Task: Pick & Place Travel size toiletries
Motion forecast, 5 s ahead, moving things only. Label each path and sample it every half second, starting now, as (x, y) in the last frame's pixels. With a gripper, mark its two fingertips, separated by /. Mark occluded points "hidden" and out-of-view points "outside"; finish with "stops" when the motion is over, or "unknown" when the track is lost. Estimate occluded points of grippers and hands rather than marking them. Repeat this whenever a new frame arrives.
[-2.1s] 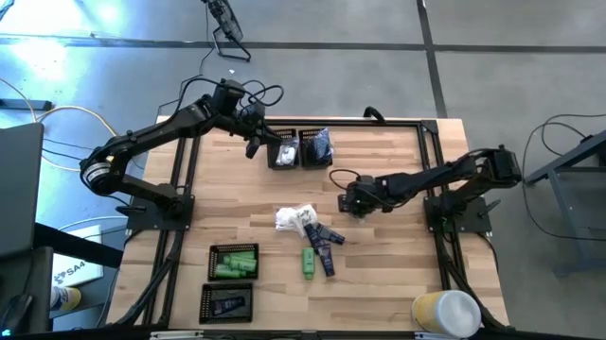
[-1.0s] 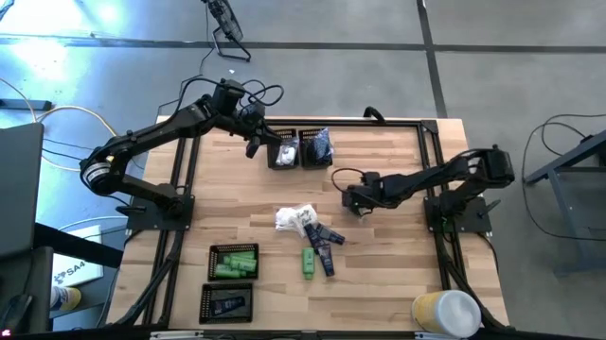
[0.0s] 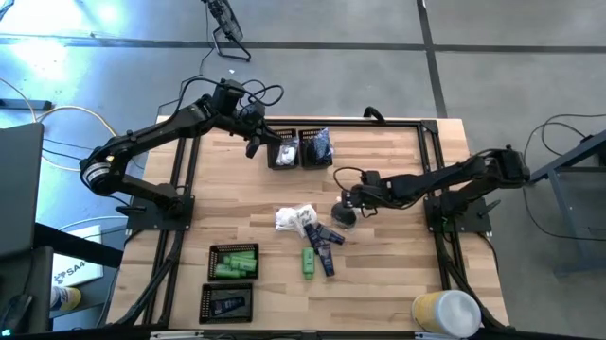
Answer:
dark round item in clear bag: (344, 214) (344, 214) (344, 214) (344, 214) (339, 215) (337, 215) (335, 215) (334, 214) (332, 214) (332, 211) (333, 194)
robot's right gripper: (354, 199)/(354, 199) (354, 201)/(354, 201) (354, 201)/(354, 201) (355, 205)/(362, 204) (348, 216)/(356, 215) (346, 219)/(352, 218) (345, 208)/(351, 207) (339, 214)/(343, 214) (337, 214)/(340, 214) (338, 213)/(338, 213) (338, 197)/(338, 197)

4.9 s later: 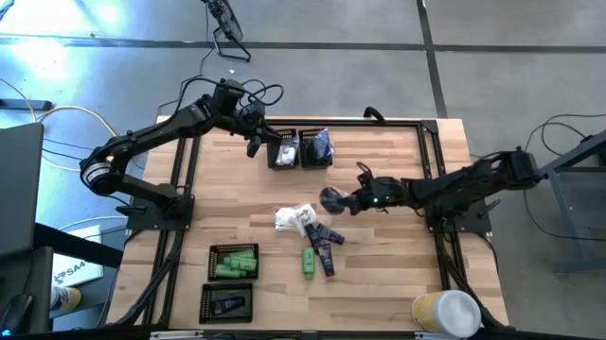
dark round item in clear bag: (332, 200) (334, 170) (326, 152) (321, 146) stops
robot's right gripper: (337, 201)/(337, 201) (340, 174)/(340, 174) (334, 155)/(334, 155) (318, 150)/(319, 150) (321, 150)/(321, 150) (320, 151)/(321, 150) (316, 150)/(323, 148) (314, 150)/(318, 147) (313, 154)/(316, 152) (311, 160)/(314, 157) (308, 165)/(310, 162)

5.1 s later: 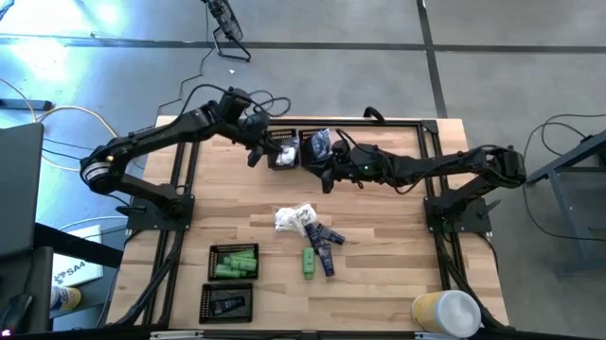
robot's left gripper: (282, 150)/(282, 152) (289, 176)/(289, 178) (295, 182)/(295, 183) (310, 189)/(310, 191) (310, 198)/(309, 200) (303, 201)/(302, 202) (277, 181)/(277, 182) (249, 170)/(249, 170) stops
robot's right gripper: (306, 168)/(309, 164) (309, 196)/(311, 193) (320, 214)/(322, 210) (320, 211)/(321, 207) (317, 204)/(319, 200) (312, 198)/(314, 194) (310, 197)/(312, 193) (292, 185)/(293, 181) (307, 199)/(309, 194) (306, 211)/(309, 198) (307, 219)/(309, 207)

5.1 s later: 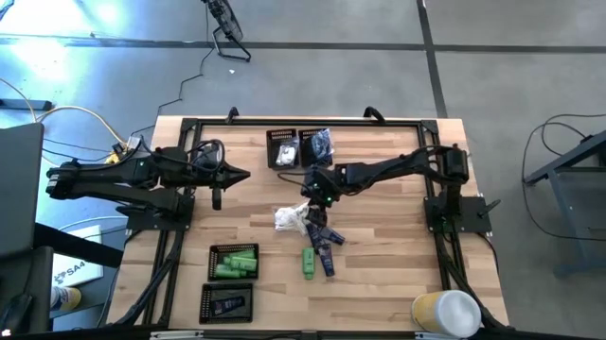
clear bag of white items: (302, 218) (301, 218) (298, 221) (297, 223) (297, 218) (293, 194) (289, 168) stops
robot's left gripper: (251, 173)/(251, 174) (250, 173)/(250, 174) (250, 174)/(250, 174) (250, 174)/(250, 174) (250, 174)/(250, 175) (250, 174)/(250, 175) (250, 171)/(250, 172) (257, 171)/(259, 179) (263, 168)/(267, 180) (276, 168)/(281, 180) (285, 168)/(289, 180)
robot's right gripper: (306, 218)/(309, 206) (306, 210)/(310, 198) (305, 224)/(307, 214) (304, 219)/(305, 218) (305, 216)/(305, 216) (303, 190)/(303, 190) (301, 171)/(301, 170) (301, 170)/(301, 170) (297, 169)/(297, 169) stops

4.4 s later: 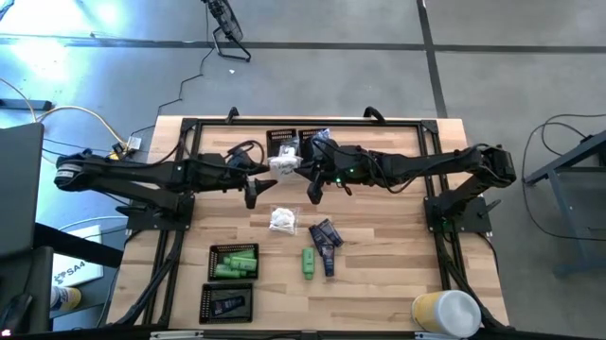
clear bag of white items: (285, 165) (285, 165) (285, 165) (285, 165) (285, 165) (285, 165) (285, 165) (284, 161) (279, 141) stops
robot's left gripper: (273, 168)/(277, 180) (284, 168)/(288, 180) (285, 167)/(290, 179) (286, 167)/(290, 179) (286, 169)/(289, 176) (287, 171)/(288, 174) (287, 171)/(288, 174) (287, 169)/(288, 171) (276, 142)/(278, 144) (276, 143)/(278, 145) (276, 137)/(278, 139)
robot's right gripper: (296, 169)/(296, 169) (296, 169)/(296, 169) (296, 169)/(296, 169) (296, 169)/(296, 169) (296, 169)/(296, 169) (296, 169)/(296, 169) (295, 170)/(297, 167) (308, 167)/(314, 153) (320, 169)/(325, 155) stops

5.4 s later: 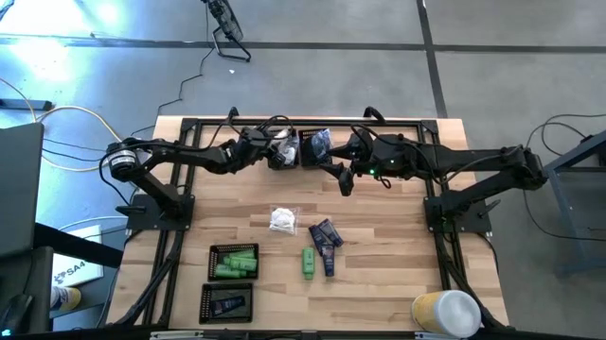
robot's left gripper: (274, 137)/(280, 142) (275, 137)/(282, 143) (273, 127)/(281, 133) (277, 127)/(282, 133) (287, 149)/(290, 156) (289, 174)/(292, 181) (286, 190)/(289, 199) (281, 204)/(283, 212) (267, 208)/(272, 216) (263, 211)/(266, 221) (264, 213)/(267, 223)
robot's right gripper: (320, 165)/(326, 153) (320, 165)/(326, 153) (320, 165)/(326, 153) (320, 165)/(326, 153) (320, 169)/(325, 157) (319, 179)/(321, 170) (311, 185)/(313, 179) (306, 192)/(307, 187) (305, 201)/(306, 196) (309, 204)/(311, 200) (312, 204)/(313, 200)

